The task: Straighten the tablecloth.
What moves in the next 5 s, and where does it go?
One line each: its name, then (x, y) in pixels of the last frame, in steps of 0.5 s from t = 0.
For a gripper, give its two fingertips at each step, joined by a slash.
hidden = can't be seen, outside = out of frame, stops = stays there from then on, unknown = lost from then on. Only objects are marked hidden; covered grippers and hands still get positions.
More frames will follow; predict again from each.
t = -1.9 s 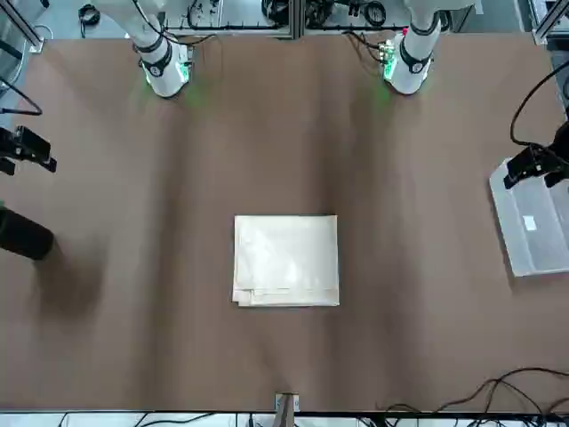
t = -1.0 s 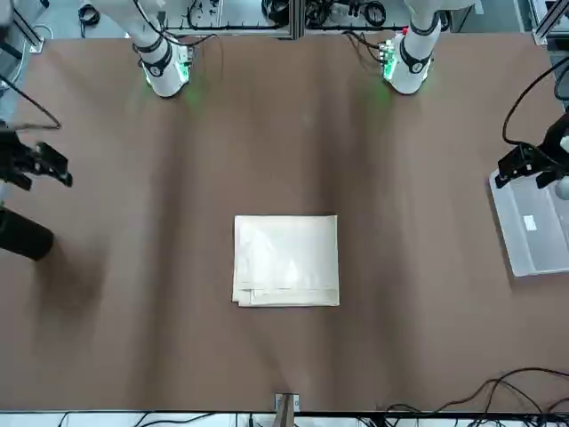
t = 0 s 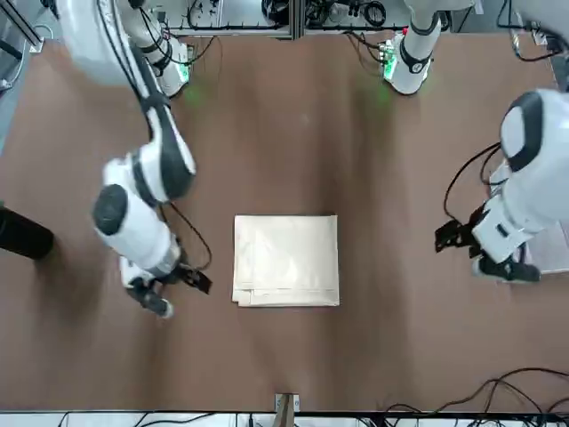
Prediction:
left gripper: (209, 292)/(185, 282) (229, 303)/(209, 293) (239, 304)/(221, 294) (244, 305)/(228, 296) (246, 302)/(232, 295) (248, 299)/(237, 294) stops
right gripper: (437, 250)/(471, 254) (408, 277)/(439, 279) (389, 287)/(418, 289) (369, 291)/(395, 290) (358, 288)/(383, 287) (347, 284)/(371, 285) (338, 281)/(360, 283) (329, 277)/(350, 280) (320, 275)/(341, 279) (318, 281)/(337, 285) (317, 282)/(334, 286)

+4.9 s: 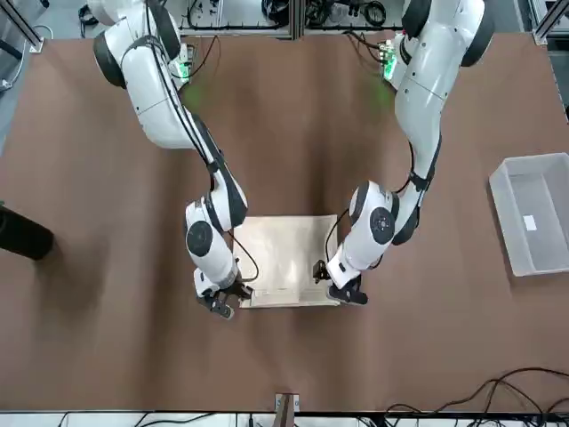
cream tablecloth: (285, 261) (285, 261) (285, 260) (285, 258) (285, 257) (286, 254) (284, 241) (282, 229) stops
right gripper: (316, 282)/(335, 286) (321, 283)/(331, 286) (323, 276)/(328, 279) (320, 256)/(324, 260) (310, 229)/(314, 233) (297, 203)/(301, 206) (302, 181)/(306, 184) (311, 168)/(319, 172) (314, 164)/(331, 170) (343, 174)/(369, 181) (406, 186)/(440, 189)

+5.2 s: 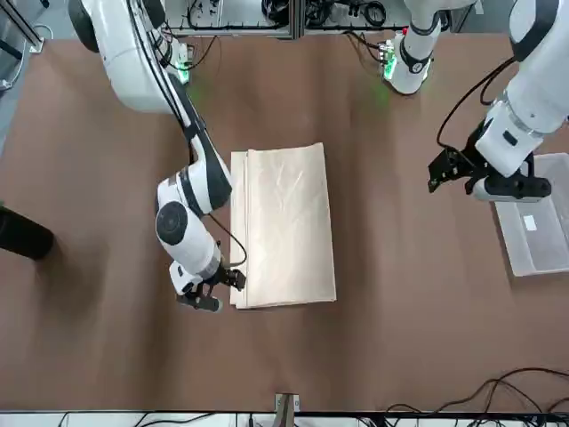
cream tablecloth: (282, 227) (282, 227) (282, 227) (282, 227) (282, 227) (282, 227) (282, 227) (282, 226) (283, 226) (273, 232) (256, 241)
left gripper: (242, 289)/(234, 285) (236, 260)/(229, 256) (234, 244)/(226, 245) (237, 229)/(229, 231) (241, 224)/(229, 231) (242, 224)/(230, 231) (245, 225)/(233, 231) (248, 225)/(238, 229) (251, 226)/(243, 227) (242, 231)/(236, 231) (226, 237)/(219, 237)
right gripper: (431, 191)/(469, 193) (442, 195)/(478, 194) (474, 180)/(513, 181) (487, 153)/(527, 154) (486, 160)/(527, 160) (493, 165)/(534, 164) (495, 167)/(536, 164) stops

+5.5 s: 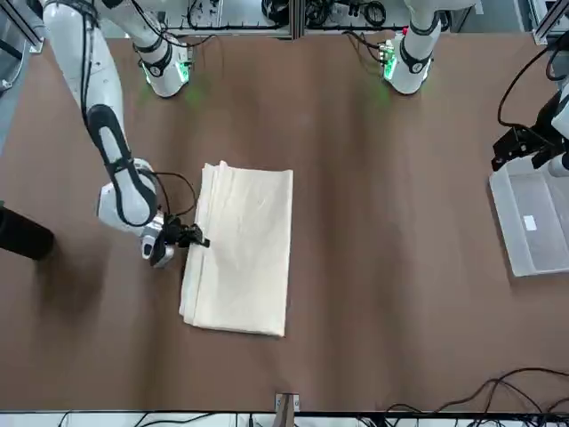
cream tablecloth: (239, 250) (213, 246) (200, 246) stops
left gripper: (209, 244)/(203, 243) (183, 243)/(177, 243) (171, 243)/(164, 243) (169, 243)/(162, 242) (167, 240)/(156, 247) (162, 237)/(148, 254) (160, 237)/(146, 253) (164, 236)/(152, 246) (168, 236)/(158, 242) (171, 235)/(162, 241) (175, 236)/(165, 241)

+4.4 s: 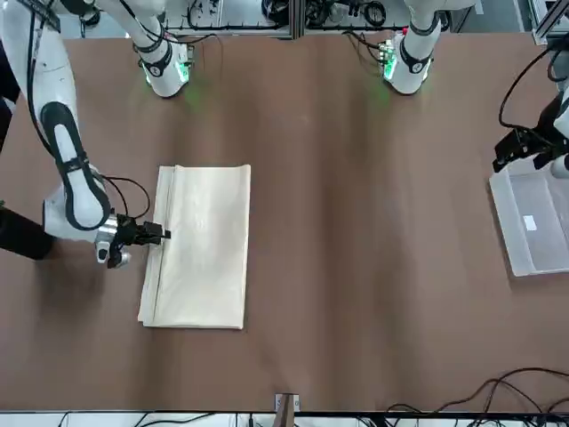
cream tablecloth: (197, 247) (197, 247) (197, 247) (197, 247) (197, 248) (198, 249) (198, 248) (198, 248) (198, 248) (201, 246) (213, 241)
left gripper: (171, 235)/(162, 241) (174, 236)/(165, 241) (174, 236)/(165, 242) (172, 237)/(165, 242) (172, 240)/(166, 243) (174, 240)/(167, 243) (177, 238)/(170, 240) (178, 236)/(172, 237) (190, 224)/(183, 226) (220, 206)/(213, 209) (269, 192)/(263, 194)

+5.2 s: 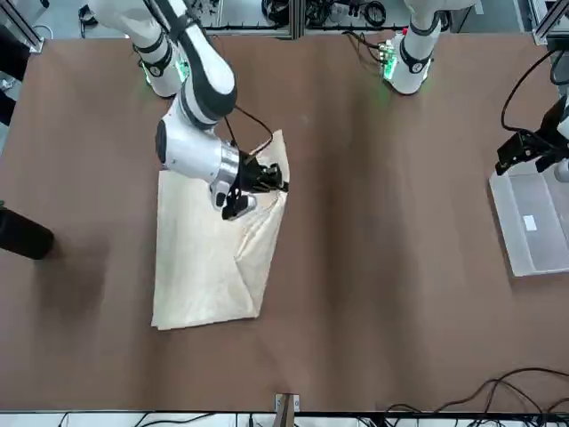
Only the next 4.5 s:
cream tablecloth: (218, 238) (227, 240) (237, 238) (264, 239) stops
left gripper: (288, 187)/(283, 188) (296, 197)/(291, 197) (323, 194)/(317, 197) (333, 191)/(312, 202) (318, 208)/(296, 219) (246, 206)/(222, 222) (164, 196)/(132, 207) (107, 180)/(70, 185) (66, 164)/(26, 164) (42, 154)/(0, 151)

